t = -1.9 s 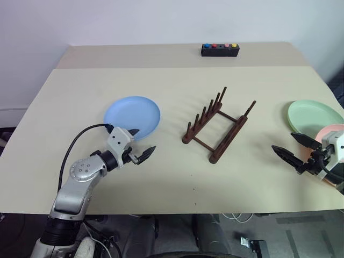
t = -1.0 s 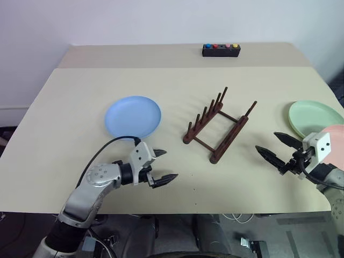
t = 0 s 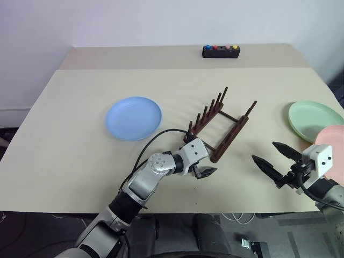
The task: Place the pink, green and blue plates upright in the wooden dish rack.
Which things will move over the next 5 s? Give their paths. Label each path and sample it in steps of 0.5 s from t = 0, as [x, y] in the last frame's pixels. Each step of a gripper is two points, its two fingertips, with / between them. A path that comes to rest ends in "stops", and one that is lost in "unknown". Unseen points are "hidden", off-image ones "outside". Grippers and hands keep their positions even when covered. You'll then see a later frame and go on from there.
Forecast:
wooden dish rack: [218, 127] [221, 123] [225, 121] [224, 121] [224, 133] [229, 132] [233, 132] stops
left gripper: [207, 150]/[218, 169] [204, 144]/[214, 158] [209, 147]/[215, 154] [207, 149]/[210, 153] [196, 154]/[198, 162] [198, 150]/[199, 158] [200, 146]/[201, 157] [200, 142]/[200, 161] [201, 144]/[200, 163] [203, 152]/[203, 162] [205, 159]/[206, 162]
right gripper: [252, 155]/[272, 142] [249, 153]/[269, 140] [249, 153]/[270, 140] [248, 152]/[270, 138] [248, 150]/[270, 136] [252, 153]/[274, 139] [253, 155]/[275, 141] [253, 156]/[275, 142] [253, 155]/[270, 144] [255, 153]/[264, 147] [256, 152]/[258, 150]

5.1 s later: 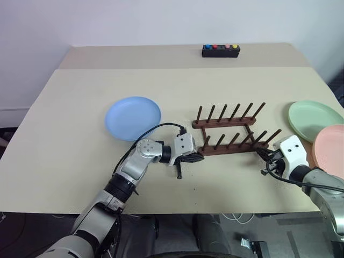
wooden dish rack: [233, 130] [233, 129] [230, 124] [227, 118] [226, 116] stops
pink plate: [340, 153] [340, 153] [340, 153] [340, 153] [340, 153] [340, 153] [340, 153] [340, 153] [340, 151] [343, 141] [317, 55]
left gripper: [204, 156]/[204, 159] [202, 154]/[202, 156] [199, 146]/[199, 148] [196, 139]/[196, 141] [195, 142]/[196, 144] [195, 147]/[195, 149] [192, 150]/[192, 152] [185, 138]/[186, 140] [188, 144]/[188, 146] [195, 147]/[195, 149] [196, 145]/[196, 147]
right gripper: [256, 150]/[258, 148] [262, 156]/[264, 154] [260, 148]/[261, 146] [257, 139]/[259, 138] [260, 143]/[269, 135] [265, 148]/[283, 134] [276, 156]/[300, 140] [294, 163]/[319, 152] [311, 163]/[319, 156] [326, 156]/[328, 153] [293, 84]/[304, 81]

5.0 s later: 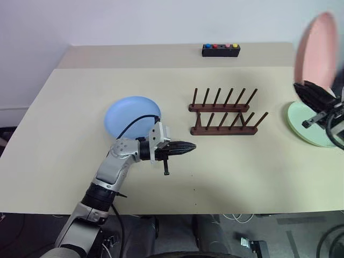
pink plate: [317, 55] [265, 57] [263, 65] [264, 71] [264, 76] [264, 85] [264, 93] [263, 97] stops
green plate: [319, 123] [319, 123] [319, 123] [319, 123] [319, 123] [319, 123] [319, 123] [319, 123] [330, 120] [339, 54] [274, 11]
left gripper: [196, 145]/[196, 147] [186, 138]/[186, 140] stops
right gripper: [293, 84]/[304, 81] [265, 75]/[276, 72] [265, 78]/[275, 76] [268, 82]/[278, 80] [270, 85]/[279, 83] [280, 97]/[296, 92] [290, 109]/[313, 102] [289, 138]/[309, 131] [307, 132]/[311, 128] [320, 82]/[325, 79] [263, 38]/[281, 34]

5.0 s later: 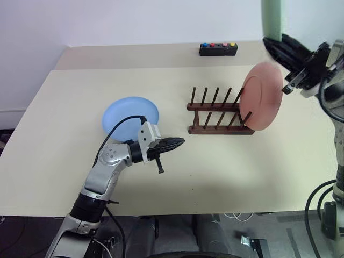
green plate: [274, 11] [238, 54] [238, 70] [238, 75] [236, 87] [236, 96] stops
blue plate: [133, 118] [133, 118] [133, 118] [133, 118] [133, 118] [133, 118] [133, 118] [133, 118] [133, 118] [133, 118] [154, 59]
left gripper: [184, 139]/[184, 141] [184, 139]/[184, 141] [184, 139]/[184, 141] [184, 139]/[184, 141] [184, 139]/[184, 141] [184, 139]/[184, 142] [183, 140]/[183, 142] [126, 94]/[145, 105] [108, 110]/[117, 113] [110, 111]/[112, 113] [121, 54]/[123, 56]
right gripper: [263, 38]/[281, 34] [239, 69]/[253, 68] [238, 78]/[251, 78] [239, 82]/[251, 82] [237, 84]/[252, 82] [236, 83]/[253, 77] [242, 70]/[263, 56] [218, 102]/[236, 66] [193, 132]/[205, 98] [193, 133]/[203, 102] [194, 118]/[207, 84]

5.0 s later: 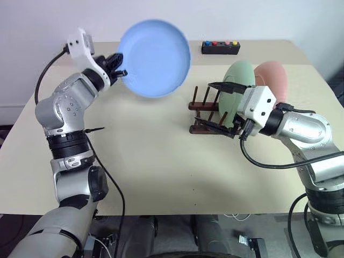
blue plate: [154, 59] [196, 52] [200, 50] [200, 48] [198, 47] [197, 47] [198, 58] [198, 71] [199, 75] [199, 77] [200, 78]
left gripper: [121, 54]/[123, 56] [158, 39]/[160, 41] [163, 36]/[164, 38] [123, 11]/[149, 1] [120, 48]/[141, 52] [149, 103]/[166, 116] [157, 118]/[173, 135] stops
right gripper: [194, 118]/[207, 84] [189, 106]/[198, 74] [189, 99]/[188, 95] [188, 97]/[187, 94] [189, 81]/[192, 78] [190, 62]/[198, 59] [193, 62]/[202, 60] [193, 71]/[201, 70] [195, 73]/[204, 73] [197, 73]/[210, 73] [199, 74]/[216, 73]

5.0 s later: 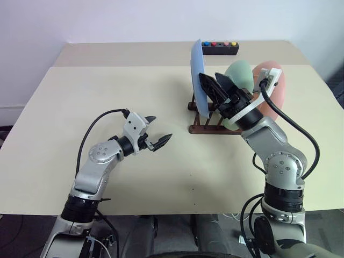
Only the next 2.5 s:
blue plate: [200, 78] [201, 78] [204, 85] [207, 95] stops
left gripper: [156, 117]/[173, 134] [157, 116]/[173, 133] [157, 116]/[173, 133] [157, 116]/[173, 133] [141, 115]/[158, 131] [130, 116]/[146, 133]
right gripper: [199, 74]/[216, 73] [200, 75]/[218, 74] [203, 74]/[222, 73] [206, 73]/[226, 71] [231, 96]/[254, 79] [267, 116]/[293, 94]

